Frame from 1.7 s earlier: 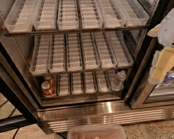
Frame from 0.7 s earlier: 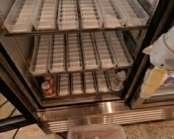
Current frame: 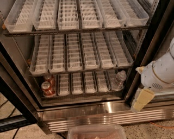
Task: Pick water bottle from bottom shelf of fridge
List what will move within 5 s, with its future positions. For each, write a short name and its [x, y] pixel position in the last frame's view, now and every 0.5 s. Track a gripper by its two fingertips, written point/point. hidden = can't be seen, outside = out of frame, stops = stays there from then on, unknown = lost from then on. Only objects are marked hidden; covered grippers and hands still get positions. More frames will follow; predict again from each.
robot gripper: [133, 111]/[136, 69] [131, 114]/[134, 73] [126, 120]/[132, 82] [120, 125]/[130, 91] [118, 126]/[129, 95] [115, 125]/[129, 96] [111, 121]/[129, 95] [108, 117]/[130, 93] [107, 113]/[132, 91] [107, 110]/[134, 92] [107, 108]/[134, 92]

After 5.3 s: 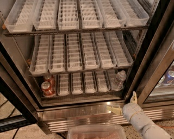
robot gripper: [107, 108]/[134, 92] [105, 103]/[131, 88] [103, 98]/[128, 84] [102, 96]/[128, 82] [101, 96]/[128, 81] [101, 96]/[130, 81] [102, 95]/[131, 81] [104, 90]/[129, 80] [106, 88]/[128, 79] [107, 87]/[129, 79] [108, 86]/[128, 79]

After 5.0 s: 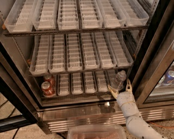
robot gripper: [108, 86]/[128, 79] [108, 85]/[128, 79] [109, 84]/[127, 78] [109, 82]/[127, 77] [110, 80]/[126, 75] [109, 80]/[126, 75] [108, 80]/[126, 74] [108, 79]/[126, 74] [109, 78]/[125, 73] [111, 78]/[124, 73] [111, 78]/[123, 73]

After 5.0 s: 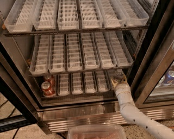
clear water bottle: [118, 78] [118, 79] [119, 80] [119, 81] [120, 81] [120, 81] [120, 81] [120, 81] [120, 81] [119, 82] [117, 83]
robot gripper: [111, 78]/[123, 73] [112, 80]/[123, 75] [112, 82]/[124, 77] [112, 82]/[125, 78] [113, 82]/[126, 78] [113, 82]/[126, 78] [113, 82]/[126, 78] [113, 82]/[127, 78] [113, 81]/[127, 78] [111, 83]/[125, 79] [108, 85]/[123, 80]

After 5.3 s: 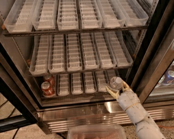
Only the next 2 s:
clear water bottle: [116, 84] [114, 84] [108, 86] [102, 89] [98, 93]
robot gripper: [106, 87]/[122, 80] [105, 87]/[120, 80] [99, 91]/[114, 81] [93, 95]/[108, 84] [89, 100]/[103, 87]

